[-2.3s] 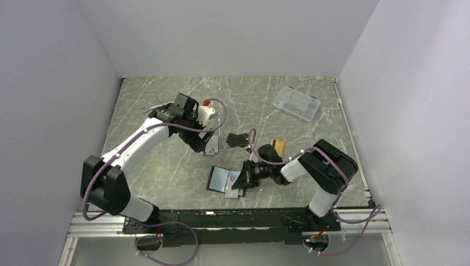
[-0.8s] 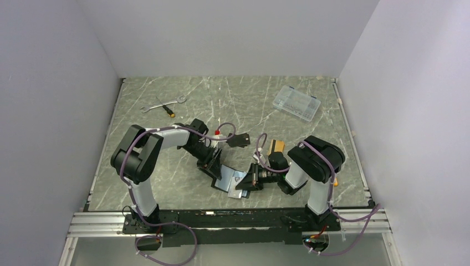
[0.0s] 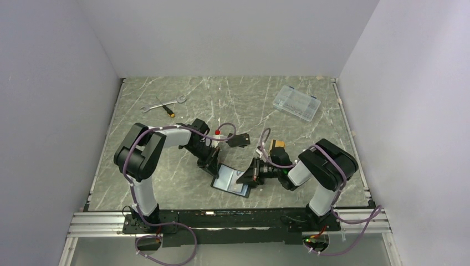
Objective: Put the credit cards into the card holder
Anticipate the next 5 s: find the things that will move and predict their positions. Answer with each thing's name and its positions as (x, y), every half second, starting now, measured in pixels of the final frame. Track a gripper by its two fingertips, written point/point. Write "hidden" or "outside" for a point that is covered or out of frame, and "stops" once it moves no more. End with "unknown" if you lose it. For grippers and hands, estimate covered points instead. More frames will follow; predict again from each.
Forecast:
black card holder with clear sleeves: (231, 181) (230, 171) stops
silver credit card: (236, 183) (236, 169) (235, 169) (233, 168) (231, 169) (230, 170) stops
robot's left gripper: (218, 177)/(218, 177) (216, 171)/(216, 171) (215, 169)/(215, 169) stops
robot's right gripper: (236, 181)/(236, 181) (237, 169)/(237, 169) (233, 173)/(233, 173) (232, 168)/(233, 168) (230, 172)/(230, 172) (227, 173)/(227, 173) (225, 172)/(226, 173) (229, 174)/(229, 174) (226, 173)/(226, 173) (224, 170)/(230, 172) (228, 171)/(234, 172)

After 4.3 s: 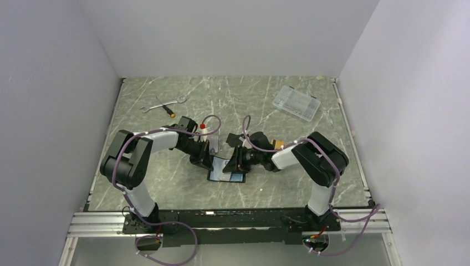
silver credit card: (226, 170) (227, 170) (227, 170) (226, 170) (222, 169) (219, 169) (219, 169) (218, 169) (217, 169) stops
robot's left gripper: (213, 169)/(213, 169) (212, 169)/(212, 169) (212, 169)/(212, 169) (212, 169)/(212, 169) (212, 169)/(212, 169) (211, 169)/(213, 169) (211, 168)/(213, 168) (210, 164)/(214, 164) (208, 161)/(209, 161) (209, 162)/(209, 162) (204, 164)/(204, 164)
robot's right gripper: (223, 171)/(226, 172) (225, 170)/(232, 172) (233, 173)/(235, 174) (232, 173)/(232, 173) (227, 173)/(228, 173) (220, 171)/(224, 172) (230, 171)/(231, 172) (227, 163)/(227, 163) (229, 168)/(229, 168) (222, 167)/(222, 167) (225, 171)/(226, 171)

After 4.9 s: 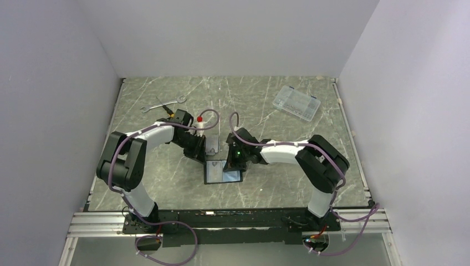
robot's left gripper: (205, 163)/(206, 163) (205, 170)/(205, 170) (206, 170)/(206, 170) (207, 169)/(207, 169) (206, 168)/(206, 168) (190, 131)/(203, 143) (213, 127)/(218, 132) (226, 127)/(230, 131) (232, 132)/(234, 135) stops
robot's right gripper: (224, 170)/(224, 170) (226, 168)/(226, 168) (227, 168)/(227, 168) (223, 170)/(223, 170) (227, 165)/(228, 166) (241, 143)/(256, 150) (246, 142)/(252, 145) (249, 140)/(254, 143) (249, 137)/(255, 142) stops

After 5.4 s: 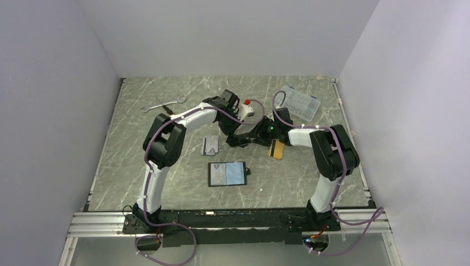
black credit card: (238, 140) (238, 140) (238, 140) (238, 140) (237, 140) (236, 140) (236, 140) (239, 143) (241, 145) (242, 149) (244, 149)
robot's right gripper: (247, 136)/(252, 141) (245, 136)/(250, 141) (247, 139)/(249, 142) (246, 137)/(248, 140) (239, 136)/(240, 139) (236, 138)/(237, 140) (237, 136)/(238, 136) (243, 140)/(244, 141) (244, 141)/(246, 143) (245, 149)/(246, 150) (249, 146)/(249, 147)

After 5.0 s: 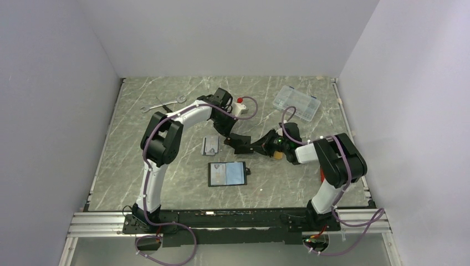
black credit card: (244, 148) (247, 148) (243, 138) (226, 149) (224, 151) (227, 147) (229, 127) (230, 123) (230, 120) (232, 125) (239, 145)
robot's left gripper: (228, 137)/(228, 137) (224, 134)/(225, 135) (222, 115)/(228, 128) (222, 141)/(218, 155) (221, 151)/(221, 152) (225, 150)/(225, 150) (225, 133)/(225, 133) (227, 130)/(227, 130) (227, 128)/(227, 128) (222, 125)/(222, 126) (216, 130)/(217, 131)
robot's right gripper: (249, 146)/(249, 147) (252, 145)/(252, 145) (248, 133)/(248, 133) (228, 141)/(228, 141) (224, 142)/(224, 142) (226, 135)/(236, 127) (239, 128)/(249, 123) (231, 130)/(234, 122) (226, 120)/(226, 120) (229, 124)/(230, 124) (235, 147)/(235, 147)

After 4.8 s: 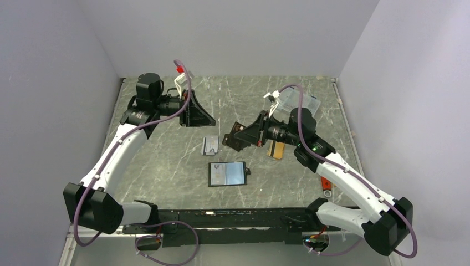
black credit card: (237, 134) (243, 171) (244, 172) (246, 172) (245, 173) (245, 175) (248, 174) (246, 174) (244, 174) (241, 172) (233, 169)
robot's left gripper: (215, 122)/(215, 123) (209, 155)/(212, 157) (202, 168)/(212, 170) (209, 169)/(218, 170) (210, 169)/(216, 170) stops
robot's right gripper: (235, 134)/(235, 134) (241, 170)/(242, 170) (243, 166)/(243, 166) (246, 169)/(246, 169) (245, 172)/(245, 172) (244, 174)/(245, 174) (248, 172)/(248, 172) (245, 173)/(246, 173) (243, 172)/(243, 172) (238, 168)/(238, 168) (230, 167)/(230, 167)

